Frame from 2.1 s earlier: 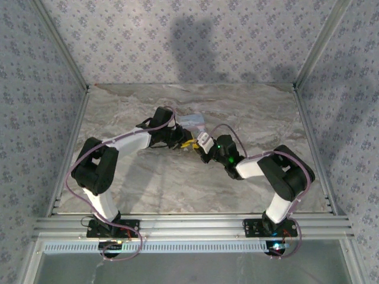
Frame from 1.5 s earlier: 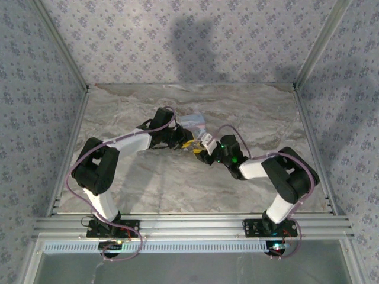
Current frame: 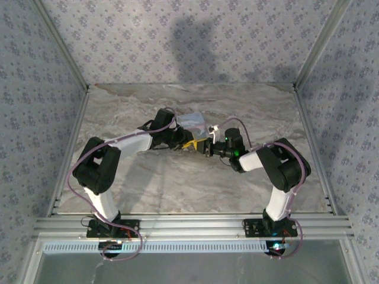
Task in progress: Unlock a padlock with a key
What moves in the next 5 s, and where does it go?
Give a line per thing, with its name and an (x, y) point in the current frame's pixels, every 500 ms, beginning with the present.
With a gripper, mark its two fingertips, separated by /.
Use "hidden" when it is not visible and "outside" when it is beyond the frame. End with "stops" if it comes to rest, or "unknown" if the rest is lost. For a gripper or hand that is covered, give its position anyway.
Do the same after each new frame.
robot's left gripper: (192, 141)/(195, 139) (192, 140)/(194, 138) (192, 140)/(194, 137) (191, 139)/(193, 137) (190, 138)/(193, 135) (190, 136)/(193, 134) (190, 135)/(192, 133) (189, 136)/(192, 133) (187, 140)/(193, 135) (185, 144)/(191, 138) (185, 144)/(191, 139)

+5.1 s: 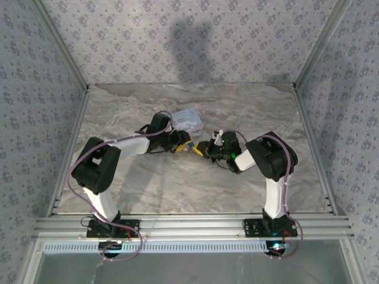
robot's left gripper: (185, 144)/(191, 138) (182, 141)/(187, 137) (180, 139)/(185, 134) (165, 130)/(171, 124) (168, 128)/(174, 123) (171, 135)/(176, 131) stops
robot's right gripper: (194, 146)/(194, 146) (194, 146)/(194, 146) (193, 150)/(193, 150) (196, 150)/(200, 149) (200, 138)/(205, 138) (199, 130)/(204, 130) (200, 140)/(204, 140) (193, 144)/(197, 145) (191, 142)/(194, 144) stops

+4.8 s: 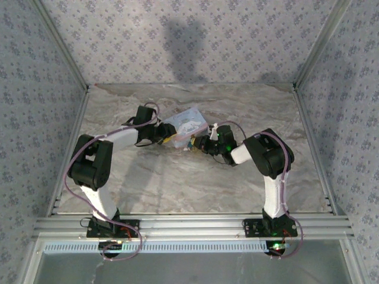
small blue padlock: (190, 144) (191, 144) (192, 143) (193, 142) (195, 140) (199, 138) (203, 136) stops
robot's left gripper: (172, 136)/(177, 132) (171, 137)/(177, 132) (173, 140)/(178, 136) (174, 141)/(180, 137) (174, 141)/(181, 137) (173, 144)/(181, 138) (170, 143)/(179, 137) (191, 116)/(199, 112) (195, 128)/(203, 124) stops
robot's right gripper: (191, 141)/(192, 142) (194, 142)/(194, 142) (196, 140)/(196, 140) (197, 139)/(197, 139) (198, 137)/(198, 137) (201, 135)/(201, 135) (207, 133)/(207, 133) stops

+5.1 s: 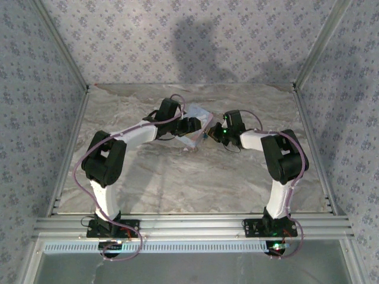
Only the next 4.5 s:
light blue tin box: (194, 127) (194, 127) (188, 130) (182, 131) stops
small blue padlock: (205, 135) (211, 135) (216, 134) (210, 165) (210, 172) stops
robot's left gripper: (194, 129)/(202, 126) (193, 130)/(201, 127) (181, 130)/(190, 126) (169, 123)/(179, 120) (154, 120)/(167, 118) (130, 114)/(147, 110) (100, 131)/(120, 122) (95, 143)/(116, 134) (100, 138)/(121, 133) (108, 139)/(128, 137)
robot's right gripper: (208, 132)/(208, 132) (213, 130)/(213, 130) (218, 129)/(218, 129) (210, 160)/(210, 160) (209, 166)/(211, 167) (220, 149)/(226, 151) (252, 135)/(272, 140) (258, 136)/(279, 139) (252, 134)/(272, 135) (251, 133)/(271, 133)

